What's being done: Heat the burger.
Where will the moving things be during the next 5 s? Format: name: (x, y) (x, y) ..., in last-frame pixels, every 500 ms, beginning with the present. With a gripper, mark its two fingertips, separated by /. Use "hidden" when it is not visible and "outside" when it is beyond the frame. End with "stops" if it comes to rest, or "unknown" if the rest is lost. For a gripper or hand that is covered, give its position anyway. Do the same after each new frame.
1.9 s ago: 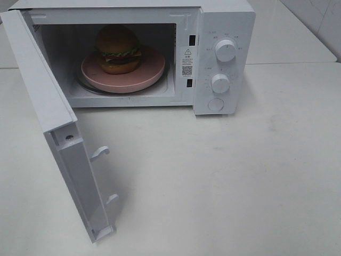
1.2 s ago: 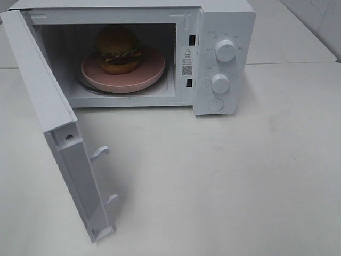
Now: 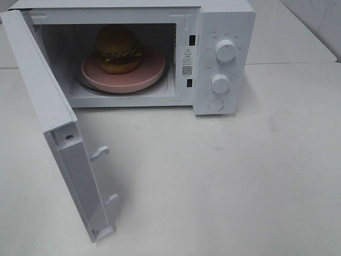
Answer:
white microwave door: (58, 117) (58, 117) (58, 117) (58, 117) (58, 117) (69, 112) (90, 98) (99, 83) (109, 67) stops
left gripper: outside outside outside outside outside (22, 78)/(25, 84) (65, 70)/(69, 75) (104, 61)/(108, 64) (142, 51)/(147, 52) (149, 52)/(153, 53) (139, 62)/(143, 63)

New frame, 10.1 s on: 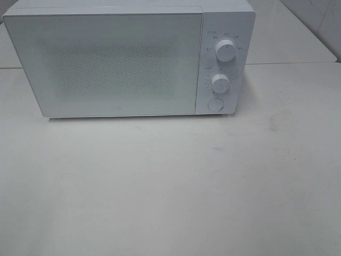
right gripper: outside outside outside (302, 30)/(339, 29) (277, 50)/(320, 48) (243, 82)/(285, 81) (226, 88)/(265, 87) (207, 84)/(244, 83) (204, 82)/(240, 82) (202, 82)/(237, 82) (203, 82)/(233, 82)

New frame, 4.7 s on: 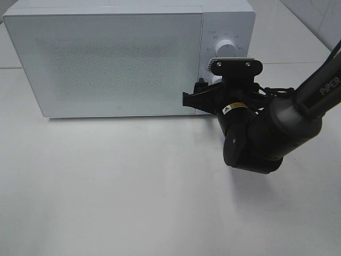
right gripper: (201, 82)/(235, 82) (204, 83)/(232, 83) (207, 83)/(231, 83) (208, 82)/(230, 84) (210, 82)/(229, 85) (211, 79)/(228, 87) (214, 76)/(226, 90) (216, 75)/(223, 92) (219, 74)/(219, 93) stops

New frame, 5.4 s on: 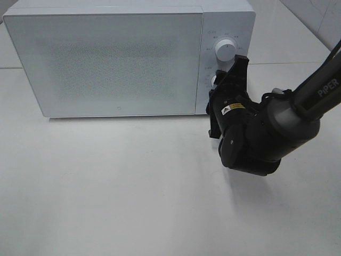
right gripper: (221, 74)/(217, 93) (225, 75)/(220, 103) (224, 78)/(225, 110) (213, 92)/(233, 121) (233, 125)/(256, 142) (261, 163)/(282, 165) outside outside outside outside outside

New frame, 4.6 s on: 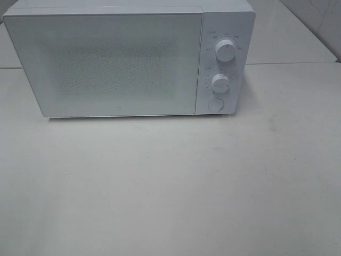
right gripper: outside outside outside (319, 22)/(340, 23) (296, 31)/(335, 30) (266, 64)/(311, 62) (234, 91)/(274, 92) (236, 93)/(263, 110) (238, 96)/(252, 129) (242, 107)/(245, 128) (242, 118)/(244, 127)

